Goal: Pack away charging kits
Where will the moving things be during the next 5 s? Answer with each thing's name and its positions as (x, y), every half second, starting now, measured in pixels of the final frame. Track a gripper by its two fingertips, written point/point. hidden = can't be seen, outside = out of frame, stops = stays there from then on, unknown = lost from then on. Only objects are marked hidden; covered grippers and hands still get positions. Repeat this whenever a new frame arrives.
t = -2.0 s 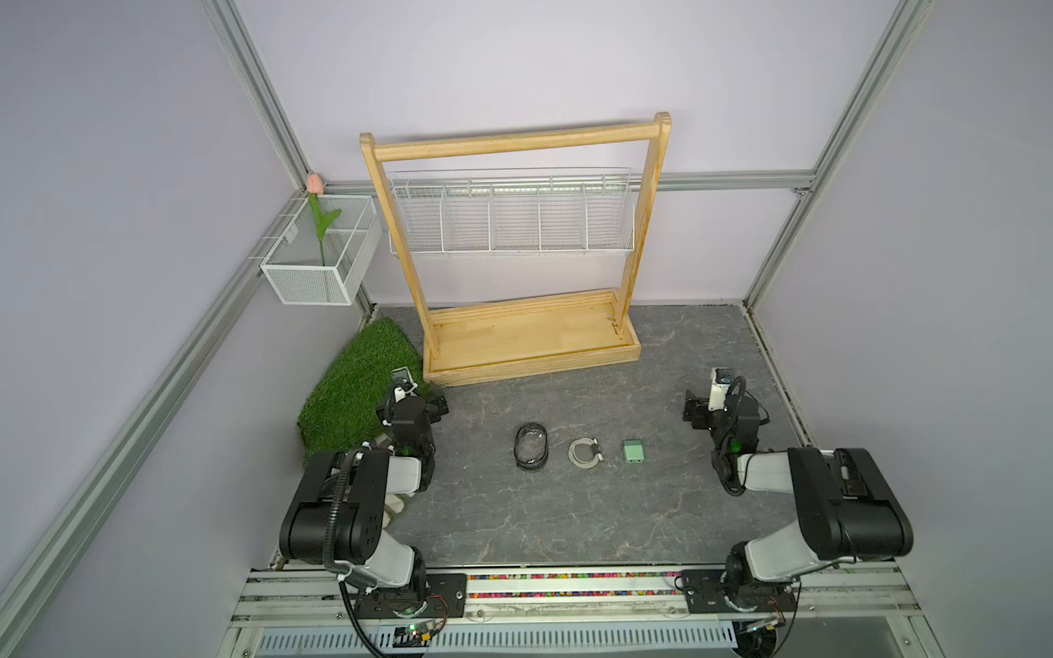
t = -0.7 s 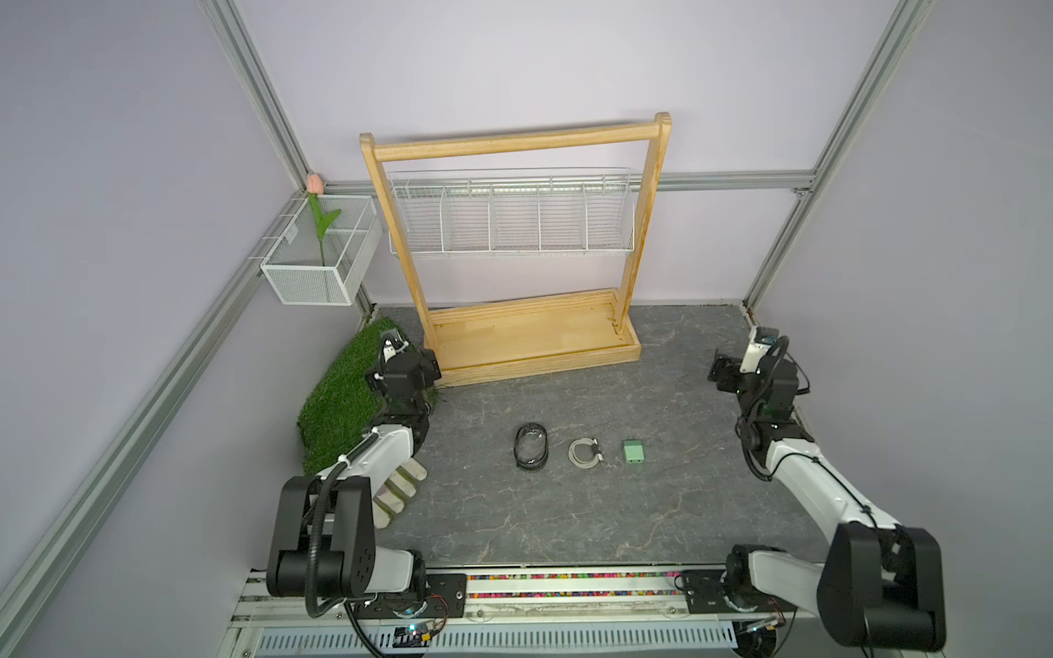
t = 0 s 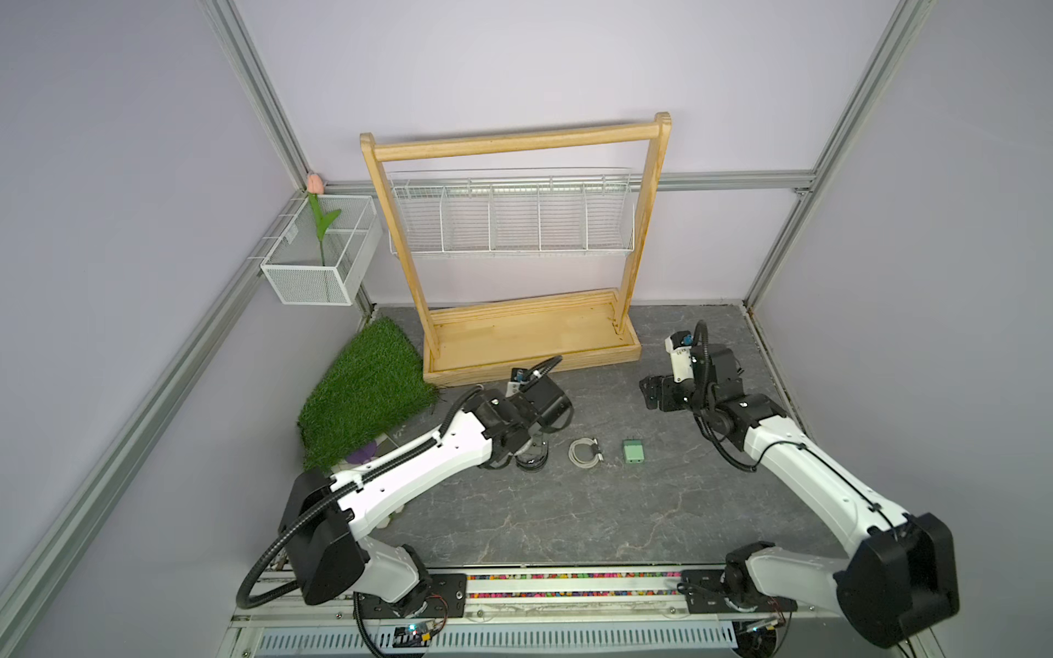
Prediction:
robot's left gripper: (496, 431)/(533, 435) (529, 432)/(560, 438) (528, 438)/(554, 445) (529, 438)/(548, 445) (532, 446)/(536, 447) stops
robot's right gripper: (640, 384)/(675, 380) (641, 385)/(673, 383) (651, 383)/(683, 384) (649, 387)/(680, 389) (648, 388)/(679, 390) (641, 392)/(670, 394) (599, 447)/(615, 444) (592, 454)/(607, 451) (588, 453)/(601, 450) (592, 451)/(598, 450) (575, 444)/(580, 444)

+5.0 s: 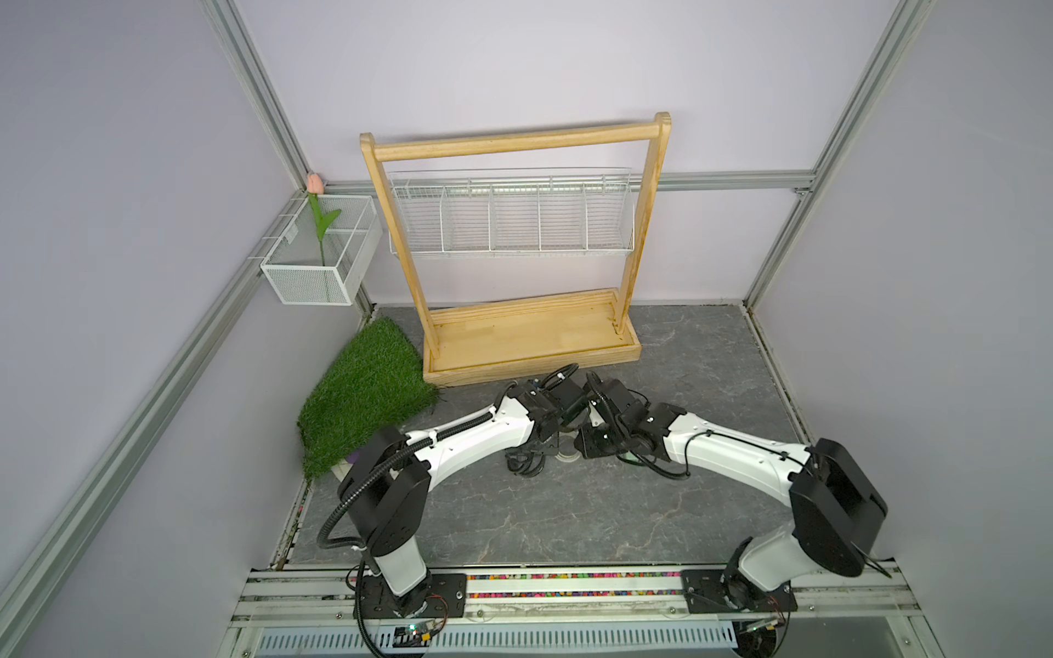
coiled white cable: (569, 446) (559, 444) (553, 459) (545, 460) stops
robot's right gripper: (575, 445)/(580, 444) (566, 444)/(570, 444) (561, 458)/(565, 458) (555, 457)/(560, 457) (547, 459)/(552, 459) (543, 465)/(550, 464) (543, 463)/(554, 463) (584, 438)/(604, 437) (621, 444)/(649, 444) (622, 449)/(644, 448) (624, 453)/(640, 452)

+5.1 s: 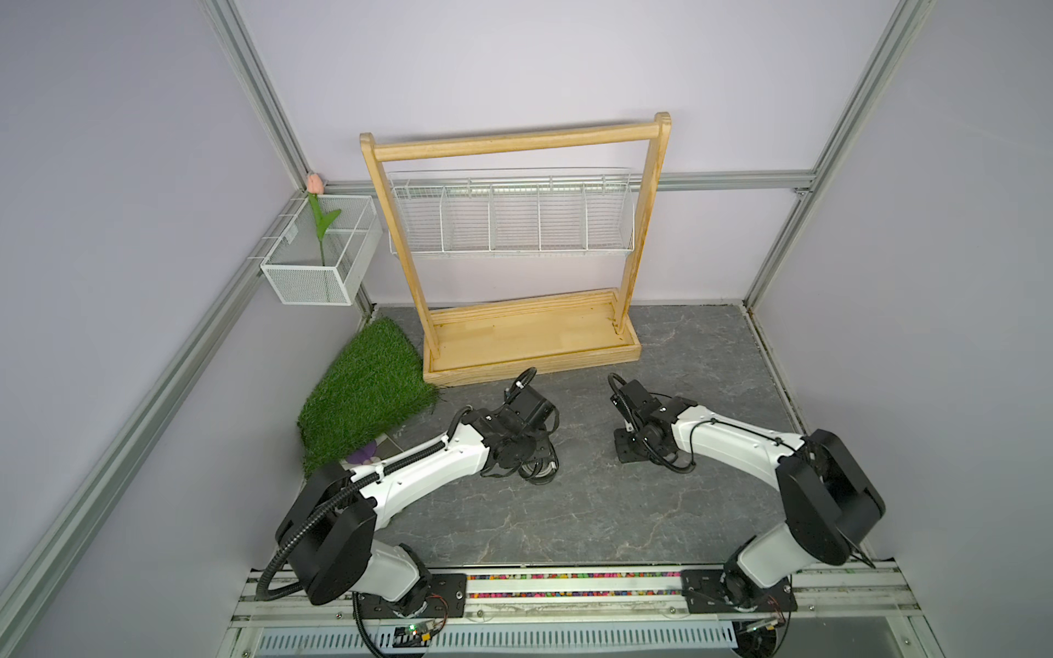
robot's left gripper: (535, 449)/(536, 449) (537, 448)/(538, 448) (532, 450)/(533, 449) (526, 449)/(527, 449) (526, 449)/(527, 449) (530, 448)/(531, 448) (534, 444)/(535, 443) (552, 450)/(553, 450) (548, 455)/(564, 452) (522, 446)/(540, 440) (529, 440)/(543, 436)
robot's right gripper: (621, 453)/(636, 451) (553, 453)/(568, 451) (535, 459)/(549, 458) (525, 457)/(539, 457) (523, 459)/(537, 458) (530, 451)/(550, 449) (554, 441)/(569, 441) (560, 448)/(573, 448) (559, 447)/(573, 447) (535, 435)/(548, 435) (556, 451)/(572, 450)

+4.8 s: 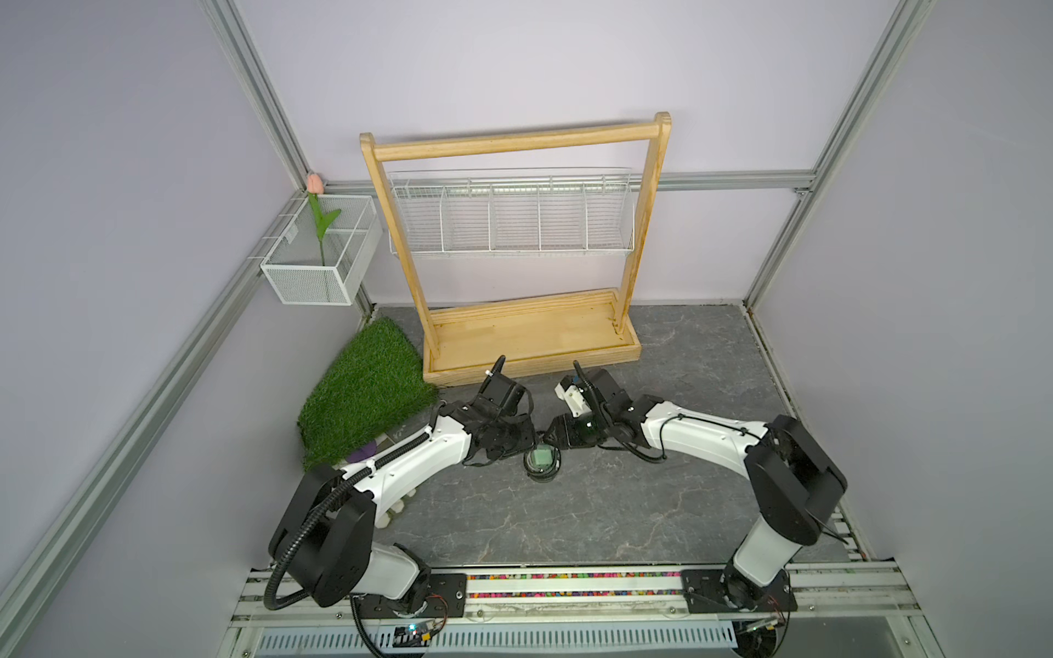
robot's left gripper: (522, 446)/(538, 441) (531, 443)/(542, 440) (532, 450)/(536, 449) (533, 450)/(536, 449) (532, 449)/(535, 448) (529, 450)/(533, 449) (517, 450)/(533, 445) (525, 458)/(548, 450) (535, 458)/(556, 450) (544, 454)/(561, 445) (546, 456)/(562, 447)
robot's right gripper: (544, 440)/(559, 440) (557, 455)/(572, 455) (553, 457)/(568, 457) (550, 455)/(564, 455) (546, 454)/(555, 454) (549, 454)/(550, 454) (559, 453)/(560, 453) (565, 456)/(566, 456) stops

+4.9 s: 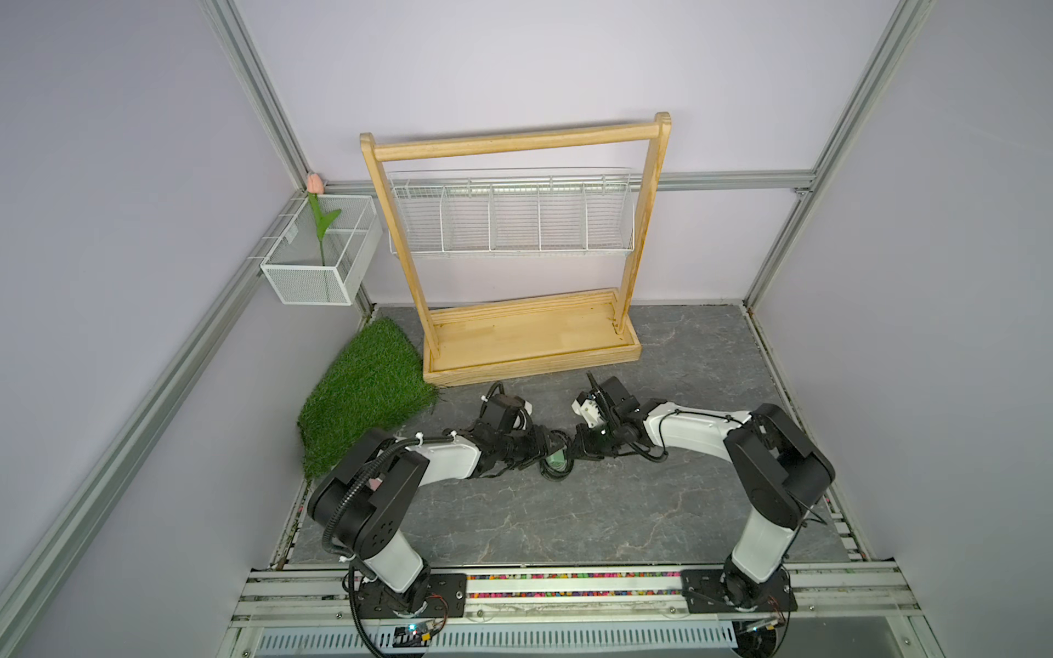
black oval zip pouch: (556, 454) (555, 455) (553, 439) (552, 410) (551, 402) (548, 401) (546, 400) stops
coiled white cable: (556, 457) (555, 457) (554, 442) (553, 418) hidden hidden hidden hidden hidden hidden (545, 395)
green charger block: (556, 457) (556, 457) (555, 442) (555, 418) hidden hidden hidden hidden hidden hidden (546, 396)
robot's left gripper: (546, 456)/(562, 447) (547, 457)/(558, 451) (540, 450)/(549, 443) (543, 410)/(552, 401) (537, 404)/(546, 395) (534, 404)/(543, 395) (535, 399)/(544, 390) (533, 400)/(542, 390) stops
robot's right gripper: (569, 456)/(569, 456) (569, 456)/(570, 456) (572, 429)/(583, 429) (554, 429)/(568, 426) (547, 427)/(562, 424) (542, 428)/(552, 426) (538, 425)/(549, 424) (536, 423)/(547, 422) (539, 420)/(544, 420) (542, 419)/(543, 419) (557, 427)/(558, 427)

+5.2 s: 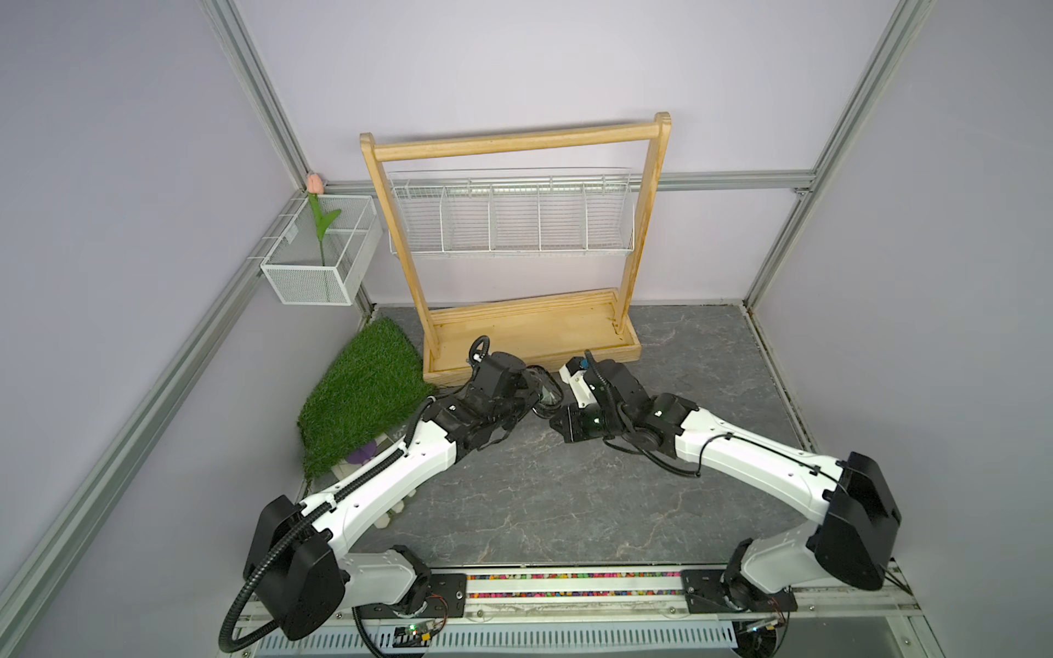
robot's right gripper: (550, 423)/(553, 423) (538, 420)/(550, 417) (535, 416)/(545, 414) (536, 410)/(540, 409) (537, 410)/(537, 410) (535, 410)/(544, 408) (536, 407)/(544, 406) (538, 403)/(544, 402) (542, 401)/(543, 401) (548, 399)/(549, 399) (555, 404)/(556, 404)

